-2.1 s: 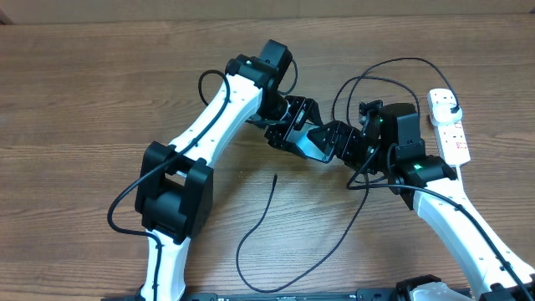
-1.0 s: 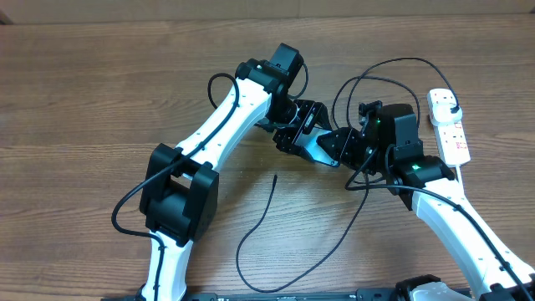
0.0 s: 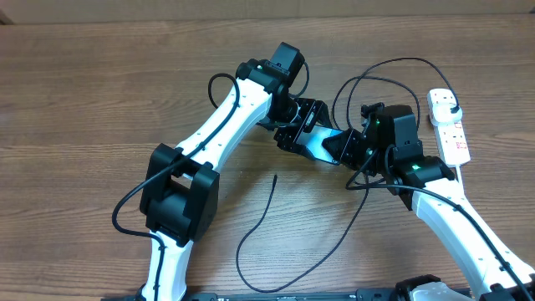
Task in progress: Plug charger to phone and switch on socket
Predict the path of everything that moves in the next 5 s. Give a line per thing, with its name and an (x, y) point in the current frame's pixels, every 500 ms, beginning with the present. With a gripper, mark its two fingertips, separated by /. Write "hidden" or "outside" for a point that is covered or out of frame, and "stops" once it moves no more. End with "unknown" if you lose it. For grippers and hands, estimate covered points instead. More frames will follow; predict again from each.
Galaxy smartphone with blue screen: (319, 144) (321, 144) (323, 145) (328, 145) (334, 133) (322, 130) (314, 119) (310, 112) (307, 111) stops
robot's left gripper: (316, 155)/(329, 128) (316, 155)/(330, 128) (313, 160)/(331, 124) (301, 151)/(322, 115) (270, 132)/(294, 96) (261, 121)/(286, 82) (264, 123)/(286, 82) (272, 125)/(288, 81) (280, 125)/(295, 84) (281, 124)/(295, 88) (282, 121)/(294, 91)
robot's right gripper: (326, 145)/(328, 146) (327, 145)/(328, 145) (329, 146)/(329, 146) (337, 146)/(337, 146) (345, 135)/(345, 135) (334, 132)/(334, 133) (327, 120)/(327, 120) (322, 111)/(322, 111) (313, 114)/(313, 114) stops

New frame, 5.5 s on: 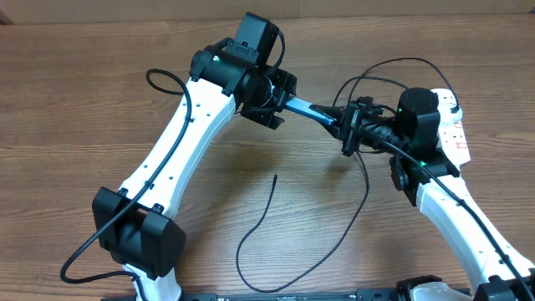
robot's left gripper: (282, 118)/(292, 93) (281, 117)/(291, 93) (282, 113)/(288, 97) (283, 111)/(288, 98) (284, 106)/(288, 98) (285, 106)/(288, 97) (285, 106)/(288, 98) (284, 106)/(288, 98) (285, 105)/(288, 98) (277, 125)/(296, 85) (280, 120)/(299, 82)

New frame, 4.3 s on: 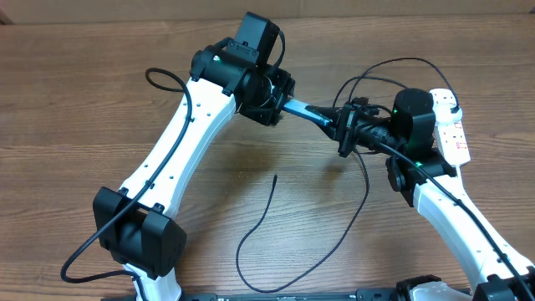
Galaxy smartphone with blue screen: (299, 110) (300, 109) (302, 108) (303, 106) (304, 105) (304, 105) (304, 105) (286, 107) (265, 110) (243, 112) (229, 110)
robot's left gripper: (280, 116)/(290, 93) (277, 124)/(296, 84) (280, 119)/(300, 82) (286, 104)/(291, 94) (288, 101)/(292, 94) (290, 96)/(291, 94) (289, 98)/(290, 96) (287, 99)/(288, 98) (271, 99)/(271, 99) (240, 95)/(240, 95) (224, 102)/(225, 102)
robot's right gripper: (306, 113)/(306, 113) (304, 115)/(304, 115) (309, 111)/(309, 111) (310, 111)/(310, 111) (311, 110)/(311, 110) (312, 109)/(312, 110) (311, 108)/(310, 114) (308, 108)/(305, 121) (312, 89)/(303, 133) (305, 98)/(307, 128) (299, 115)/(307, 132)

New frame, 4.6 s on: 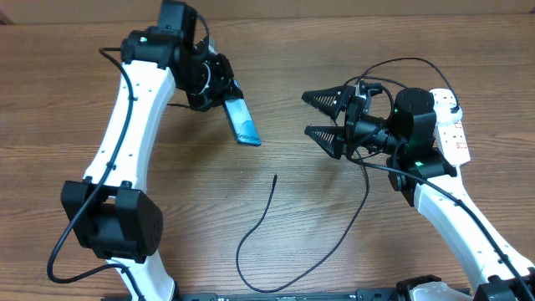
Galaxy smartphone with blue screen: (239, 113) (226, 109) (213, 105) (201, 100) (190, 98) (181, 96) stops
robot's left gripper: (239, 96)/(239, 96) (224, 100)/(224, 100) (219, 89)/(219, 89) (209, 81)/(210, 80) (193, 78)/(194, 77) (188, 75)/(188, 75) stops
robot's right gripper: (304, 102)/(307, 128) (299, 119)/(308, 136) (284, 127)/(314, 140) (268, 172)/(306, 177) (265, 187)/(303, 192) (264, 180)/(302, 188) (263, 184)/(299, 190) (260, 185)/(296, 191) (262, 187)/(293, 192) (265, 189)/(290, 193) (271, 191)/(283, 193)

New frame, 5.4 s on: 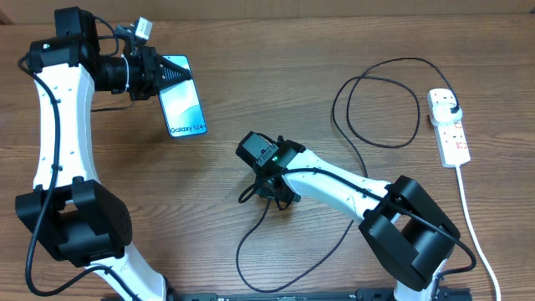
Galaxy smartphone with blue screen: (181, 96) (181, 96) (181, 96) (181, 96) (182, 96) (183, 88) (181, 65) (176, 39) (179, 26) (190, 18) (196, 14)
black charger cable: (364, 170) (364, 170) (364, 170) (364, 170) (364, 169) (364, 166) (362, 159) (359, 154) (356, 150) (351, 145) (351, 145)
robot's left gripper: (188, 75)/(188, 75) (188, 75)/(188, 75) (188, 75)/(188, 75) (188, 75)/(188, 75) (188, 75)/(188, 75) (192, 64)/(192, 64) (190, 35)/(190, 35) (183, 7)/(183, 7) outside outside outside
robot's right gripper: (272, 191)/(282, 193) (272, 191)/(281, 192) (271, 190)/(283, 192) (276, 187)/(283, 188) (279, 187)/(279, 187) (258, 169)/(258, 169) (242, 124)/(242, 124) (231, 111)/(231, 111) (229, 94)/(229, 94) (231, 80)/(231, 80) (231, 78)/(231, 78)

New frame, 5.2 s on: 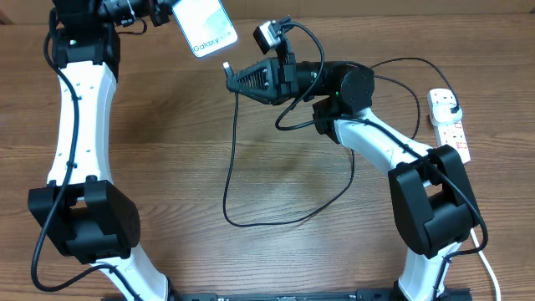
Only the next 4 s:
Galaxy smartphone with blue screen: (199, 12) (202, 15) (212, 20) (206, 20) (206, 20) (206, 20) (205, 20) (209, 20) (212, 20)

